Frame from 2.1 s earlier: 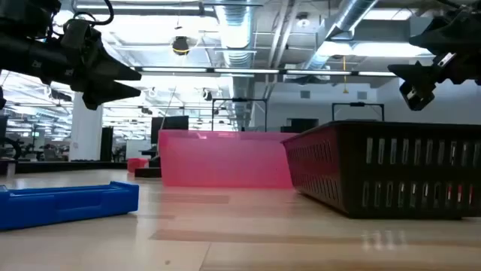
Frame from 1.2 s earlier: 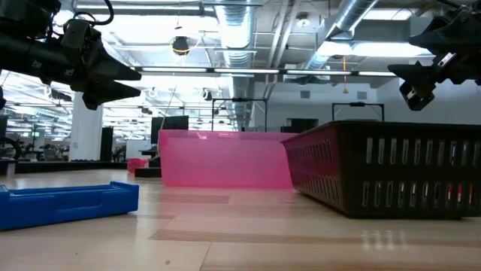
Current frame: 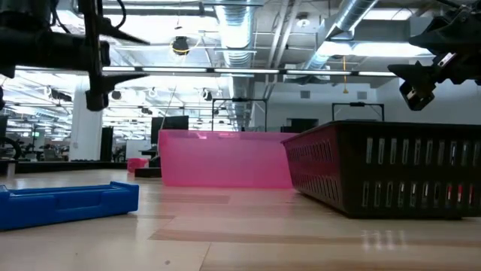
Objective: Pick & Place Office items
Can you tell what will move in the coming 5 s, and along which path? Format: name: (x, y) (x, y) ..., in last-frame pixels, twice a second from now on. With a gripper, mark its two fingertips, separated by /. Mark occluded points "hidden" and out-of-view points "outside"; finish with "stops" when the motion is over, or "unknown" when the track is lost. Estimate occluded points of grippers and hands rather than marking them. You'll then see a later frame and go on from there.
robot's left gripper: (151, 71)/(150, 42) (166, 72)/(169, 46) (184, 56)/(184, 30) (186, 58)/(190, 34) (187, 55)/(194, 37) (113, 87)/(123, 78) outside/(17, 8) (160, 14)/outside (122, 70)/(147, 43) outside outside
robot's right gripper: (409, 42)/(390, 67) (402, 44)/(385, 67) (397, 0)/(386, 24) (430, 8)/(417, 27) outside outside outside outside outside outside outside

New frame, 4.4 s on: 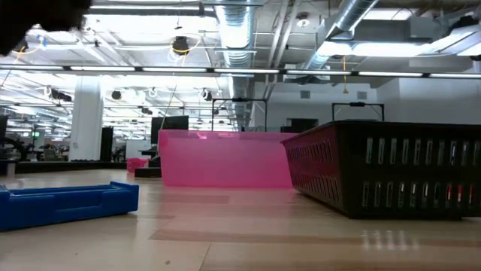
pink box with white label: hidden hidden hidden hidden (15, 157) (77, 126) (181, 75) (218, 66) (213, 76) hidden hidden
robot's left gripper: outside outside outside outside outside (150, 111)/(164, 93) (231, 55)/(235, 40) (209, 63)/(212, 54) (220, 114)/(221, 110) (209, 150)/(208, 150) (209, 153)/(209, 153)

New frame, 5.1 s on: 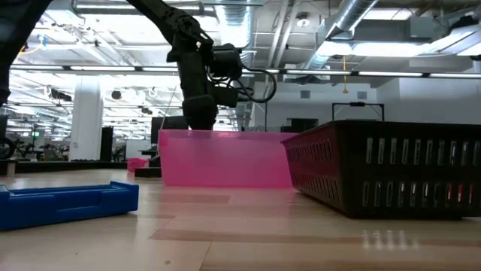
small pink box: (138, 166) (138, 166) (138, 166) (138, 166) (138, 166) (140, 166) (142, 166) (142, 166) (150, 163) (167, 153) (187, 141)
robot's left gripper: (209, 154)/(209, 153) (207, 162)/(206, 162) (211, 156)/(213, 155) (173, 109)/(189, 105) (139, 141)/(162, 137) (140, 156)/(163, 155) (134, 155)/(157, 154) (133, 172)/(154, 172) (146, 169)/(158, 168) (192, 132)/(201, 126) (229, 66)/(231, 51)

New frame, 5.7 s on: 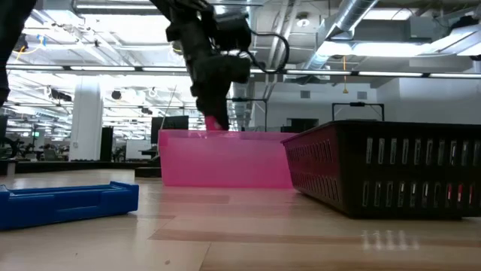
robot's left gripper: (223, 136)/(225, 132) (219, 165)/(219, 163) (216, 166)/(217, 165) (231, 146)/(233, 142) (248, 19)/(251, 5) (152, 36)/(156, 19) (167, 8)/outside (156, 68)/(164, 46) (152, 80)/(156, 62) (148, 95)/(152, 75) (148, 94)/(151, 76)
robot's right gripper: outside outside outside outside outside outside outside outside outside outside (322, 54)/(332, 67)

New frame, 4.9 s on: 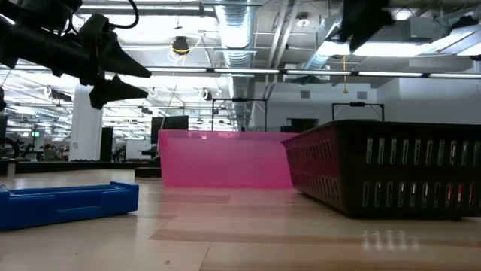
small red box: hidden hidden hidden hidden hidden (275, 93) (243, 135) hidden hidden hidden hidden
robot's right gripper: (337, 46)/(345, 55) (332, 106)/(335, 114) (331, 146)/(334, 151) (327, 169)/(329, 171) (318, 143)/(320, 146) (263, 81)/(266, 91) (234, 129)/(240, 137) (257, 114)/(268, 123) (341, 133)/(362, 137) (331, 158)/(358, 162) (336, 178)/(366, 179)

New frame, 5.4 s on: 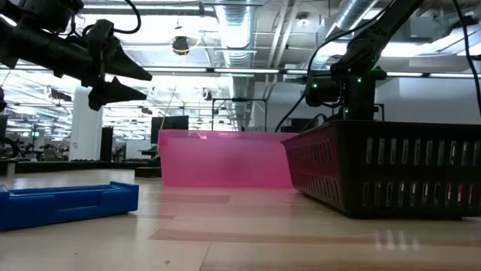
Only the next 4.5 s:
small red box: hidden hidden (265, 88) (248, 108) (247, 132) hidden hidden hidden hidden hidden
robot's right gripper: (341, 179)/(363, 180) (312, 149)/(329, 158) (251, 85)/(262, 103) (238, 103)/(246, 119) (240, 134)/(248, 149) (237, 148)/(246, 159) (229, 142)/(239, 154) (226, 136)/(238, 151) (224, 115)/(237, 131) (312, 102)/(317, 116)

